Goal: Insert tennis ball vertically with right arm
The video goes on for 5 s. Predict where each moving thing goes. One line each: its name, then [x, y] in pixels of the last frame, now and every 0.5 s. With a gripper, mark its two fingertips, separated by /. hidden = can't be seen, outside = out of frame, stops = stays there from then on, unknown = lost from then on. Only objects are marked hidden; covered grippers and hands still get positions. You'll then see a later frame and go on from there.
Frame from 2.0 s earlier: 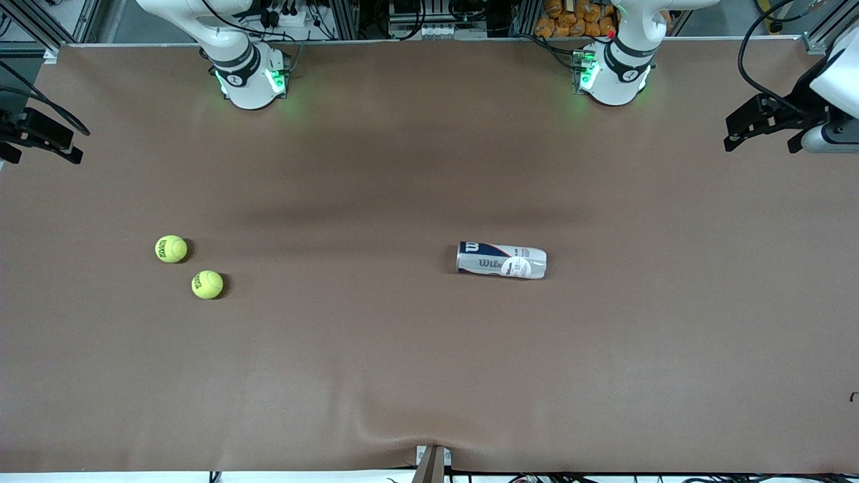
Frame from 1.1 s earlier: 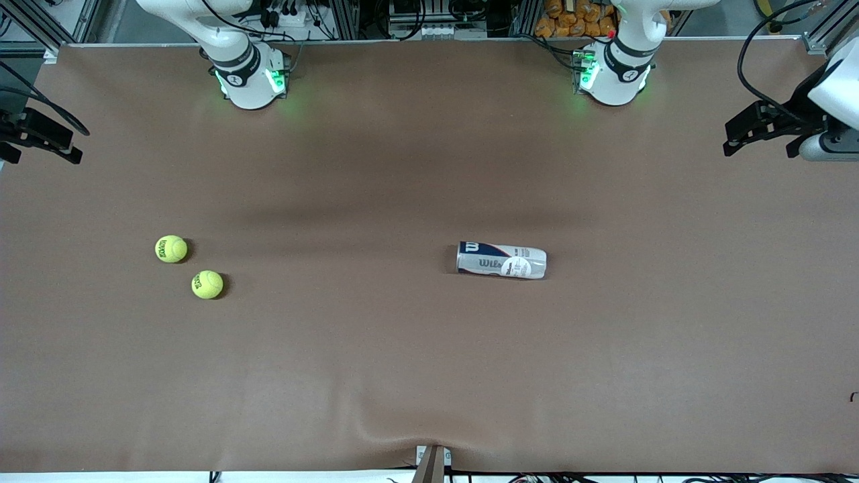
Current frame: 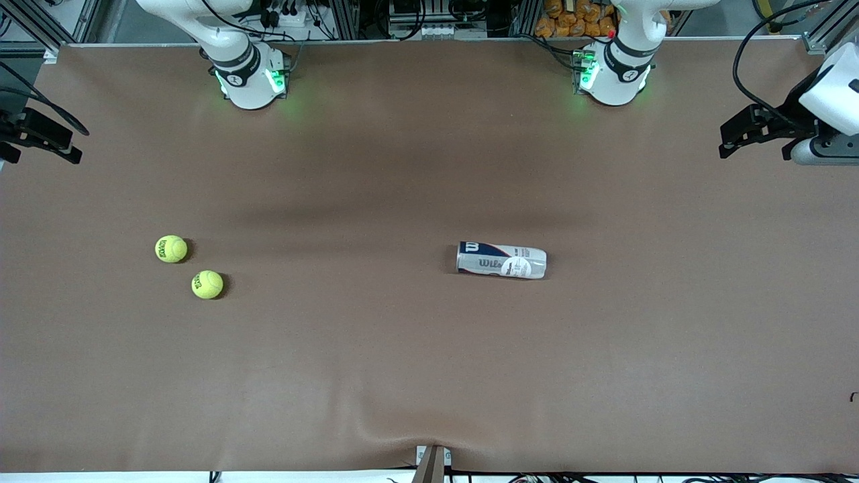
robot's left gripper: [723, 154]/[781, 155] [722, 155]/[780, 155] [722, 155]/[781, 156] [722, 156]/[780, 156] [722, 156]/[780, 157] [722, 157]/[781, 158] [723, 159]/[782, 160] [723, 159]/[782, 160] [723, 159]/[782, 160] [720, 166]/[779, 167] [716, 185]/[774, 186]

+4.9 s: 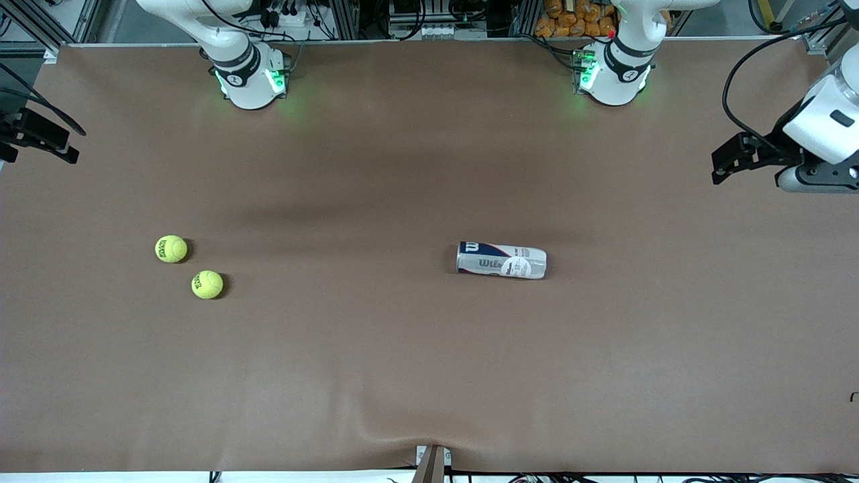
white tennis ball can: [502, 260] [502, 260] [502, 260] [502, 260] [502, 260] [502, 260] [502, 259] [501, 261] [500, 265] [477, 268] [442, 271]
robot's left gripper: [716, 181]/[774, 182] [699, 206]/[754, 208] [580, 234]/[627, 247] [511, 226]/[543, 248] [503, 221]/[522, 249] [508, 230]/[517, 262] [509, 241]/[516, 272] [511, 247]/[517, 278] [511, 254]/[516, 277] [479, 255]/[484, 277] [391, 260]/[408, 279]
robot's right gripper: [18, 157]/[75, 158] [16, 157]/[73, 158] [16, 157]/[73, 158] [17, 157]/[74, 158] [15, 157]/[72, 158] [17, 159]/[73, 160] [29, 177]/[84, 178] [38, 191]/[91, 193] [60, 211]/[110, 213] [80, 231]/[128, 233] [128, 256]/[168, 259]

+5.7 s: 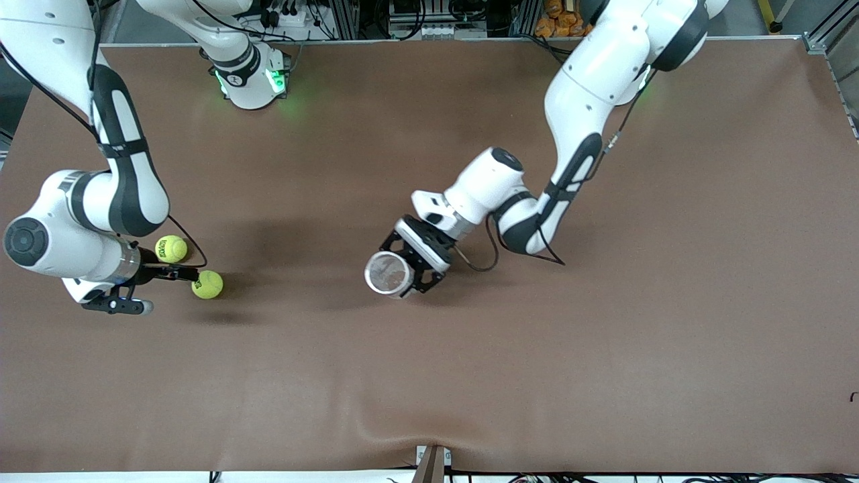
white tennis ball can: [395, 275] [422, 283] [433, 285] [434, 284] [436, 284] [438, 283] stops
yellow tennis ball: [207, 284] [207, 284] [206, 285] [221, 285] [280, 282] [338, 280] [391, 277] [423, 275] [434, 278] [438, 282] [442, 285]
robot's left gripper: [378, 274]/[399, 295] [406, 282]/[424, 303] [423, 283]/[439, 306] [423, 283]/[440, 306] [426, 283]/[442, 306] [426, 283]/[442, 306] [426, 283]/[442, 306] [426, 283]/[442, 306] [426, 283]/[443, 307] [427, 283]/[444, 307] [432, 281]/[451, 309]
robot's right gripper: [158, 273]/[194, 277] [179, 277]/[213, 280] [187, 281]/[219, 284] [192, 283]/[215, 285] [223, 287]/[246, 297] [310, 271]/[328, 292] [396, 267]/[411, 290] [425, 264]/[440, 286] [423, 261]/[445, 290] [408, 261]/[431, 293] [296, 282]/[326, 311]

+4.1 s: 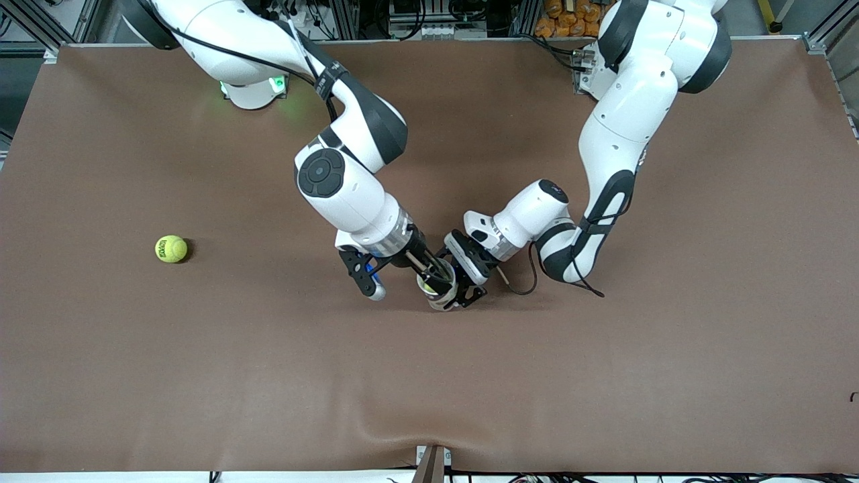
yellow tennis ball: [170, 248] [170, 248] [170, 248] [170, 248] [170, 248] [170, 248] [171, 249] [172, 249] [170, 256] [197, 271] [263, 279]
robot's right gripper: [424, 259]/[447, 289] [392, 265]/[414, 299] [270, 285]/[301, 312] [179, 281]/[217, 296] [140, 265]/[178, 272] [136, 247]/[170, 253] [146, 243]/[180, 250] [155, 245]/[182, 250] [155, 251]/[178, 255] [174, 267]/[194, 278] [252, 273]/[268, 295]

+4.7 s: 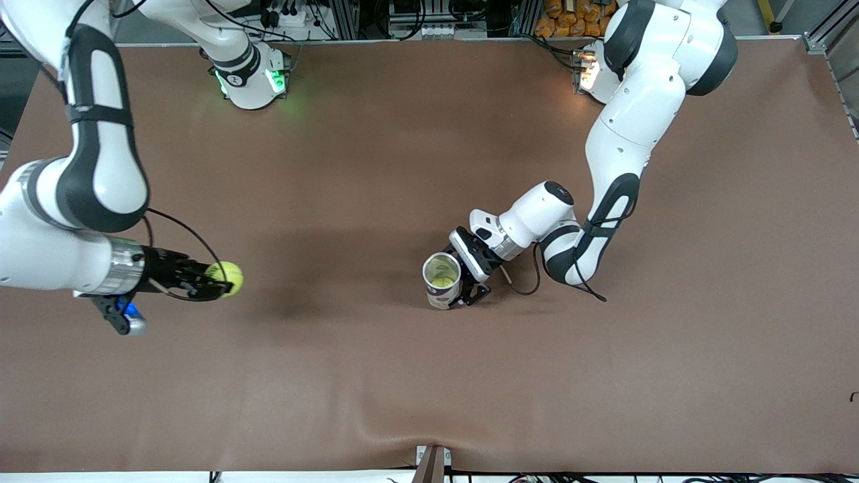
yellow tennis ball: [224, 279] [300, 279] [377, 278] [428, 266] [438, 260] [441, 268] [440, 273] stops
robot's left gripper: [432, 278]/[448, 304] [432, 277]/[449, 304] [456, 275]/[467, 300] [455, 272]/[466, 297] [449, 269]/[460, 295] [444, 270]/[456, 297] [442, 270]/[454, 297] [448, 272]/[463, 302] [483, 285]/[503, 314] [499, 302]/[525, 327] [510, 360]/[546, 373]
robot's right gripper: [215, 271]/[232, 287] [299, 279]/[312, 304] [388, 275]/[397, 301] [422, 252]/[433, 277] [430, 246]/[442, 271] [430, 253]/[444, 282] [422, 246]/[440, 282] [332, 290]/[347, 330] [251, 307]/[271, 342] [189, 290]/[221, 313] [103, 223]/[153, 235]

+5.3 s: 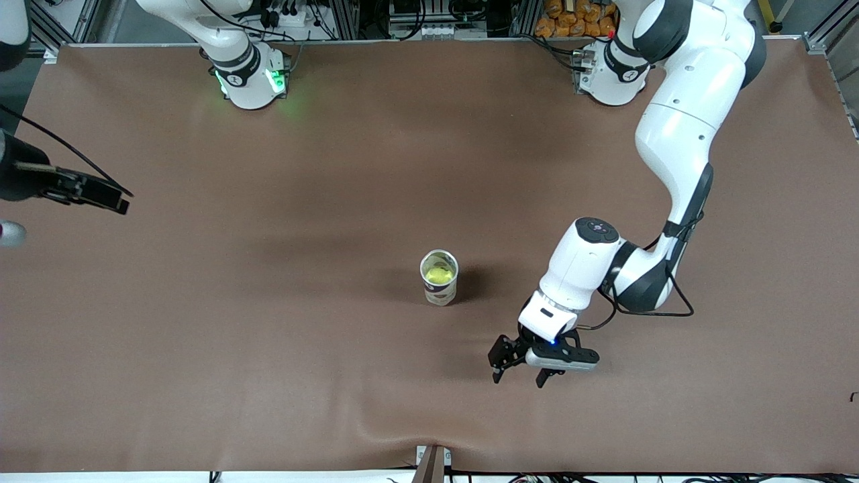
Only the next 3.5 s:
robot's left gripper: [496, 382]/[536, 386] [541, 383]/[583, 377] [573, 333]/[620, 320] [597, 284]/[647, 268] [618, 270]/[667, 253] [676, 245]/[729, 226] [746, 233]/[800, 220] [753, 197]/[808, 187]
robot's right gripper: [73, 199]/[124, 208] [59, 183]/[107, 187] [29, 164]/[86, 168] [29, 157]/[87, 161] [30, 160]/[87, 164] stops

